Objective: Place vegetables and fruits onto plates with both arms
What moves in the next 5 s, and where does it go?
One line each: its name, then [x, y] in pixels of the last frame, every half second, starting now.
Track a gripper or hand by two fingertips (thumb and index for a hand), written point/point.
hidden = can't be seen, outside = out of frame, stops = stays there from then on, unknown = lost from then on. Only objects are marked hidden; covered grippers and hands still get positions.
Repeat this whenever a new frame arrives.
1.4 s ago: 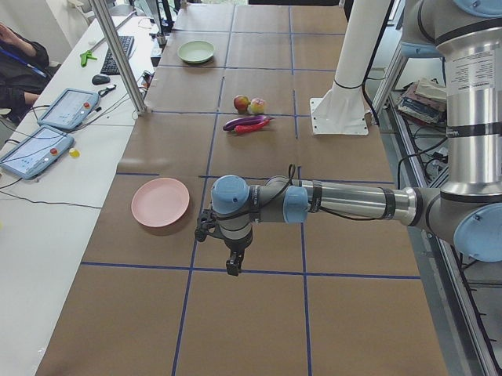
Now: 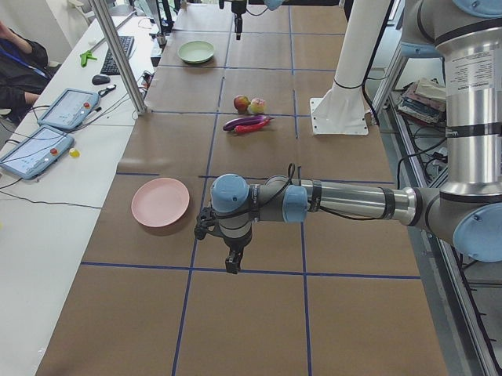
red apple: [242, 103] [242, 103] [242, 103] [241, 102] [238, 101] [229, 90] [212, 67] [209, 55] [206, 44] stops
human hand: [9, 30]/[15, 40] [8, 26]/[13, 37] [7, 23]/[12, 33] [6, 20]/[11, 31] outside outside outside outside outside outside outside
robot's right gripper: [239, 45]/[238, 38] [238, 80]/[238, 71] [236, 100]/[237, 89] [239, 107]/[239, 95] [240, 109]/[240, 98] [228, 99]/[229, 89] [208, 65]/[207, 56] [204, 44]/[202, 38] [208, 48]/[205, 42] [206, 50]/[204, 43] [208, 56]/[207, 50]

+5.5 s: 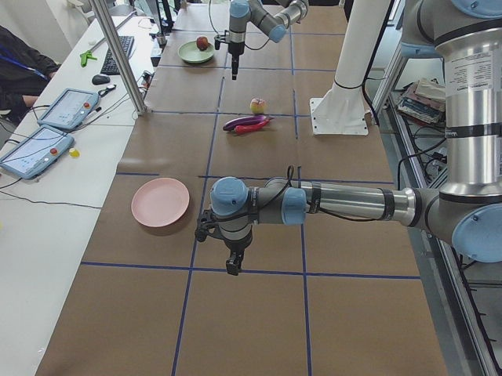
yellow-pink peach: [257, 106] [257, 106] [257, 106] [250, 100] [235, 89] [221, 78] [212, 69] [207, 62] [203, 55] [200, 52] [200, 52]
robot's left gripper: [238, 270]/[246, 243] [238, 270]/[246, 243] [238, 270]/[246, 243] [238, 271]/[246, 244] [238, 271]/[246, 244] [238, 271]/[246, 244] [238, 271]/[246, 244] [238, 271]/[246, 244] [238, 270]/[246, 243] [237, 269]/[245, 242] [216, 251]/[229, 226]
robot's right gripper: [233, 81]/[234, 72] [257, 104]/[258, 93] [263, 109]/[263, 98] [260, 114]/[260, 103] [255, 114]/[256, 105] [232, 93]/[232, 85] [204, 65]/[204, 58] [196, 55]/[195, 48] [201, 55]/[200, 48] [199, 49]/[198, 41] [206, 29]/[205, 21]

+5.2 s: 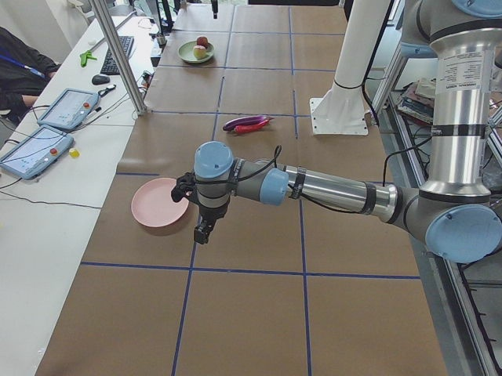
purple eggplant: [246, 121] [246, 121] [246, 121] [246, 121] [246, 121] [246, 121] [246, 121] [238, 119] [227, 116] [208, 136] [187, 162]
robot's left gripper: [206, 241]/[220, 218] [202, 202]/[213, 180] [223, 161]/[228, 143] [233, 134]/[231, 119] [241, 121]/[237, 109] [249, 122]/[245, 112] [250, 125]/[247, 115] [250, 124]/[248, 118] [235, 118]/[233, 113] [189, 142]/[190, 136] [157, 188]/[159, 183]
robot's right gripper: [217, 22]/[215, 15] [247, 12]/[245, 5] [255, 11]/[254, 4] stops

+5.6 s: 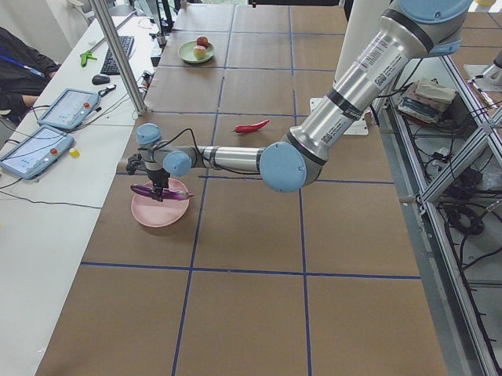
red chili pepper: [251, 128] [251, 128] [251, 128] [251, 128] [251, 128] [251, 129] [233, 137] [198, 153] [172, 170] [163, 193] [156, 211]
robot's left gripper: [161, 200]/[166, 189] [162, 179]/[169, 162] [208, 148]/[209, 132] [243, 137]/[240, 124] [253, 134]/[250, 123] [252, 136]/[250, 127] [244, 131]/[243, 127] [207, 139]/[207, 135] [164, 184]/[165, 179] [151, 210]/[153, 205] [151, 212]/[157, 199]

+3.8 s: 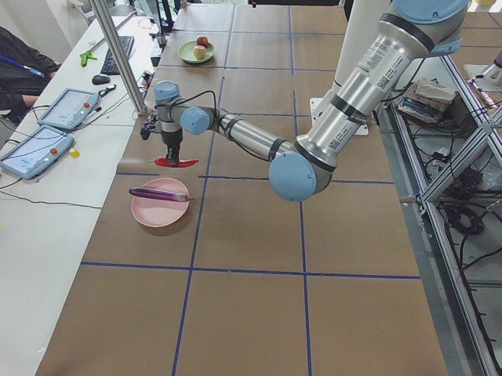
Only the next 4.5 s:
red chili pepper: [175, 163] [166, 185] [157, 207] stops
human hand: outside outside outside outside outside [60, 65]/[66, 71] [86, 65]/[95, 67] [89, 68]/[97, 70] [91, 70]/[99, 73] [93, 73]/[100, 75]
robot's left gripper: [176, 167]/[177, 162] [152, 207]/[154, 202] [152, 211]/[156, 202] [149, 217]/[157, 198] [143, 230]/[155, 208] [196, 244]/[206, 219] [233, 263]/[238, 236] [238, 267]/[242, 240] stops

